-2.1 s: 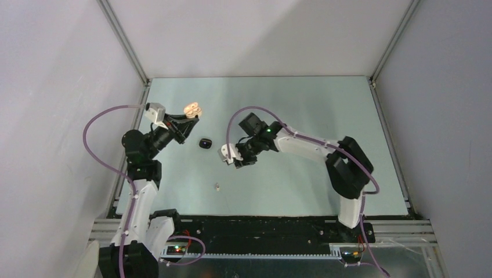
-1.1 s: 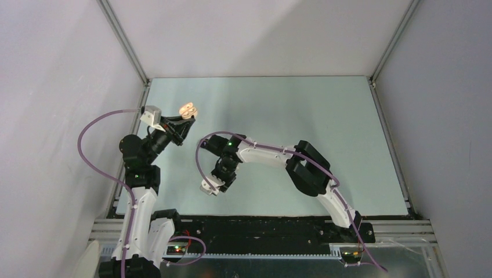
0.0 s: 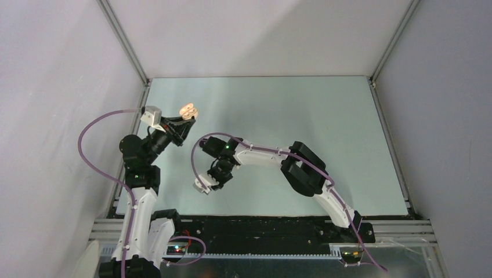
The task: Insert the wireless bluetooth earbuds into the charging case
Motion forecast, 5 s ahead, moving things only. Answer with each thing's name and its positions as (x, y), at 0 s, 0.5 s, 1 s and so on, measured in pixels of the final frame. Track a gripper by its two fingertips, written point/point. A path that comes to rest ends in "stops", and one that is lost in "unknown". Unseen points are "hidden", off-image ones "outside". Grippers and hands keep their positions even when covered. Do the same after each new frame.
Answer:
white earbud charging case: (188, 112) (190, 110) (192, 107) (193, 107) (191, 109) (191, 110) (193, 111) (195, 113) (198, 114) (200, 115) (202, 116)
robot's left gripper: (191, 117)/(193, 118) (192, 115)/(194, 116) (194, 112)/(197, 113) (195, 113)/(198, 114) (194, 115)/(197, 116) (193, 116)/(195, 117) (193, 117)/(196, 118) (193, 117)/(196, 118) (212, 122)/(214, 124) (230, 129)/(230, 132) (231, 134)/(231, 137)
robot's right gripper: (217, 187)/(216, 186) (241, 146)/(242, 145) (259, 153)/(261, 154) (262, 147)/(270, 147) (243, 150)/(244, 143) (255, 158)/(256, 149) (257, 158)/(258, 152) (258, 155)/(259, 153) (254, 131)/(254, 129) (221, 132)/(221, 130) (218, 128)/(218, 126)

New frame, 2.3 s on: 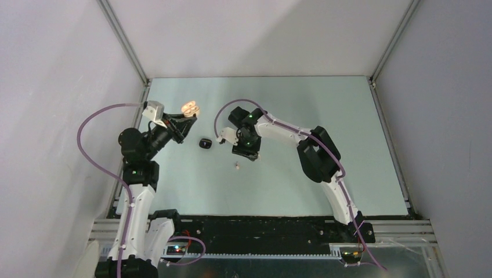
white earbud charging case: (190, 110) (192, 111) (195, 112) (197, 113) (199, 115) (201, 116) (204, 117) (206, 118) (208, 119) (211, 121) (213, 122)
robot's left gripper: (192, 115)/(195, 116) (193, 116)/(196, 118) (193, 117)/(196, 118) (204, 121)/(206, 123) (227, 125)/(228, 128) (231, 133)/(231, 137) stops
robot's right gripper: (253, 159)/(254, 151) (257, 158)/(258, 150) (258, 156)/(258, 153) (256, 151)/(257, 149) (229, 127)/(229, 124) (218, 130)/(218, 128) (220, 127)/(220, 125) (222, 125)/(222, 123) (221, 126)/(221, 124) (221, 125)/(221, 123) (221, 122)/(221, 120)

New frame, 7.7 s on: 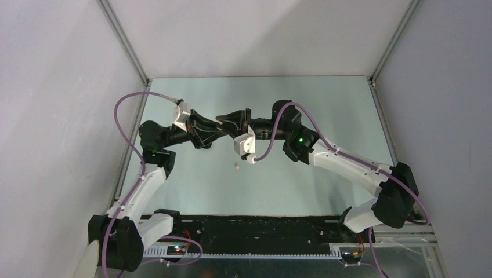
robot's right gripper: (216, 123)/(216, 119) (216, 125)/(215, 121) (215, 128)/(214, 122) (216, 130)/(215, 121) (223, 126)/(223, 118) (226, 111)/(228, 108) (225, 122)/(228, 118) (220, 121)/(225, 116) (219, 122)/(224, 117) (219, 122)/(221, 119) (223, 124)/(225, 121)

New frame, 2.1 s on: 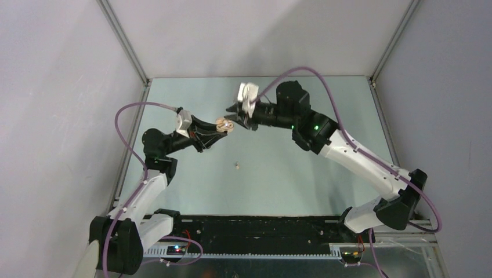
robot's left gripper: (225, 129)/(227, 132) (223, 126)/(224, 129) (223, 126)/(224, 129) (223, 127)/(224, 130) (223, 127)/(224, 130) (222, 127)/(224, 130) (224, 130)/(225, 133) (227, 138)/(228, 141) (228, 142)/(229, 145) stops
robot's right gripper: (225, 116)/(226, 111) (225, 115)/(228, 112) (224, 121)/(228, 118) (219, 121)/(224, 116) (219, 122)/(223, 118) (219, 121)/(221, 119) (226, 127)/(228, 122) (234, 141)/(231, 131) (232, 142)/(226, 134) (229, 144)/(224, 138) (226, 142)/(223, 139)

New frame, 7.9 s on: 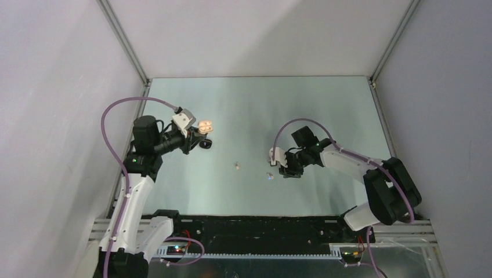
white earbud charging case: (205, 127) (205, 127) (205, 127) (205, 128) (205, 129) (205, 129) (205, 130) (206, 131) (216, 131) (227, 116) (226, 105)
robot's left gripper: (204, 132)/(206, 135) (203, 131)/(205, 134) (203, 132)/(205, 134) (203, 132)/(206, 135) (204, 133)/(206, 136) (204, 134)/(206, 136) (204, 135)/(207, 137) (204, 135)/(207, 138) (215, 138)/(217, 141) (230, 109)/(231, 111) (232, 109)/(233, 111)
robot's right gripper: (283, 176)/(282, 169) (274, 177)/(270, 169) (276, 179)/(271, 173) (274, 182)/(270, 177) (271, 181)/(267, 177) (272, 182)/(269, 179) (273, 184)/(270, 181) (271, 184)/(269, 182) (263, 162)/(263, 162) (238, 93)/(238, 93) (220, 87)/(220, 87)

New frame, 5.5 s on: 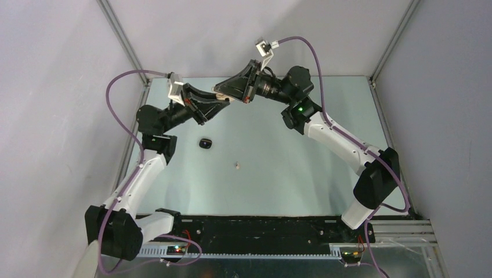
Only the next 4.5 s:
white earbud charging case: (224, 94) (221, 91) (218, 87) (217, 87) (215, 85) (214, 84) (213, 81) (211, 81) (211, 81) (213, 87)
robot's left gripper: (228, 98)/(229, 101) (224, 93)/(226, 96) (224, 93)/(225, 95) (224, 93)/(225, 96) (221, 91)/(223, 94) (220, 90)/(221, 93) (217, 87)/(219, 89) (216, 87)/(218, 89) (216, 88)/(218, 90) (218, 94)/(220, 96)
robot's right gripper: (215, 87)/(215, 87) (215, 85)/(215, 85) (214, 85)/(214, 85) (211, 85)/(211, 85) (212, 83)/(212, 83) (209, 83)/(209, 83) (208, 79)/(208, 79) (210, 79)/(213, 77) stops

